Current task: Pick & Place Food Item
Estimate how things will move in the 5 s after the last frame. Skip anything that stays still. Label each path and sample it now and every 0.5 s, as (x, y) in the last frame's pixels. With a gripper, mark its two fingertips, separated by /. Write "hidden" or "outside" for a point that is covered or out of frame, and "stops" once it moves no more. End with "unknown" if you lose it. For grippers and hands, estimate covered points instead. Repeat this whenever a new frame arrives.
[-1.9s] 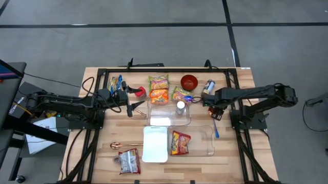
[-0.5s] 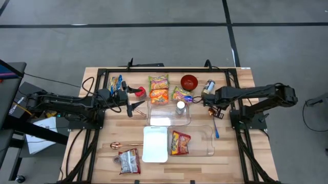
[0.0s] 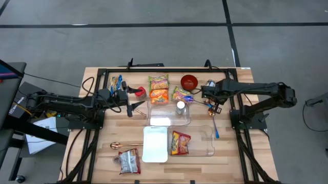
robot's right gripper: (219, 99)/(219, 99) (220, 100)/(220, 100) (216, 95)/(216, 95) (217, 95)/(217, 95) (205, 94)/(205, 94) (197, 99)/(197, 99) (195, 106)/(195, 106) (194, 107)/(194, 107) (193, 110)/(193, 110) (192, 115)/(192, 115) (192, 118)/(193, 116)

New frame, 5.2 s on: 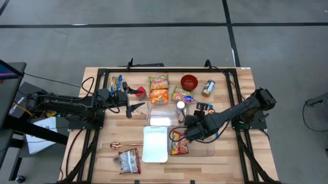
robot's right gripper: (193, 117)/(194, 113) (199, 106)/(201, 102) (203, 107)/(204, 103) (200, 108)/(200, 104) (197, 103)/(197, 99) (197, 103)/(197, 100) (196, 104)/(196, 101) (196, 103)/(196, 102) (197, 104)/(197, 104) (201, 98)/(201, 98) (193, 97)/(193, 96)

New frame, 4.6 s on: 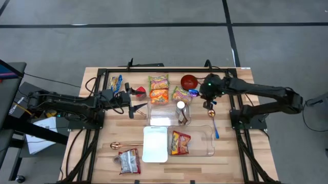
large iridescent spoon with teal handle: (202, 97) (196, 95) (189, 94) (185, 94) (185, 94) (185, 94) (185, 94) (184, 93) (178, 94) (163, 107) (145, 136)
robot's left gripper: (145, 93)/(147, 103) (144, 89)/(146, 99) (155, 91)/(157, 101) (167, 90)/(169, 99) (170, 88)/(171, 95) (171, 90)/(172, 94) (171, 92)/(171, 92) (171, 91)/(171, 91) (169, 94)/(169, 94) (147, 106)/(147, 106) (128, 133)/(128, 133)
robot's right gripper: (201, 97)/(201, 97) (191, 96)/(191, 96) (184, 93)/(184, 93) (180, 93)/(180, 93) (180, 93)/(180, 93) (180, 93)/(180, 93) (180, 93)/(180, 93) (181, 95)/(182, 88) (187, 92)/(190, 85) (192, 90)/(196, 82) (193, 89)/(197, 82)

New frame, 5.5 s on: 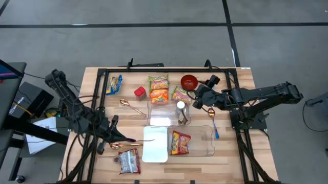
large iridescent spoon with teal handle: (140, 141) (145, 145) (148, 145) (150, 144) (152, 142) (151, 140) (151, 139) (151, 140) (153, 142) (155, 143) (155, 144)
robot's left gripper: (127, 140)/(127, 140) (136, 146)/(136, 146) (143, 149)/(143, 149) (150, 146)/(150, 146) (152, 144)/(152, 144) (153, 141)/(153, 141) (152, 141)/(152, 141) (153, 142)/(153, 142) (157, 147)/(157, 147) (159, 151)/(159, 151) (159, 152)/(159, 153)

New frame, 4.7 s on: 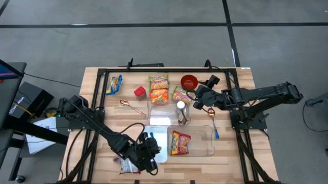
robot's left gripper: (159, 152)/(159, 152) (158, 151)/(159, 154) (158, 149)/(159, 155) (151, 139)/(152, 144) (139, 137)/(140, 141) (134, 156)/(134, 161) (134, 159)/(131, 164) (133, 156)/(129, 160) (132, 162)/(128, 166) (131, 162)/(127, 165) (128, 161)/(128, 161)
robot's right gripper: (193, 89)/(197, 82) (193, 89)/(197, 82) (193, 89)/(197, 82) (193, 89)/(197, 82) (194, 84)/(199, 78) (191, 81)/(196, 74) stops

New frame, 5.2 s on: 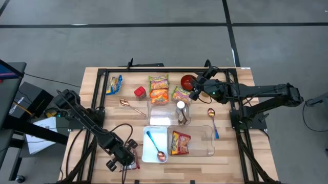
silver and red snack bag: (129, 158) (128, 156) (143, 144) (158, 132) (172, 131) (177, 138) (179, 139) (180, 139) (179, 141) stops
robot's left gripper: (127, 160)/(127, 160) (126, 157)/(126, 157) (138, 138)/(138, 138) (157, 131)/(157, 131) (173, 131)/(173, 131) (176, 139)/(176, 139) (180, 140)/(180, 140) (179, 140)/(179, 140) (177, 143)/(177, 143) (179, 138)/(175, 142) (171, 139)/(164, 146)
robot's right gripper: (189, 80)/(194, 73) (189, 80)/(194, 73) (191, 80)/(195, 73) (199, 84)/(203, 77) (204, 89)/(208, 82) stops

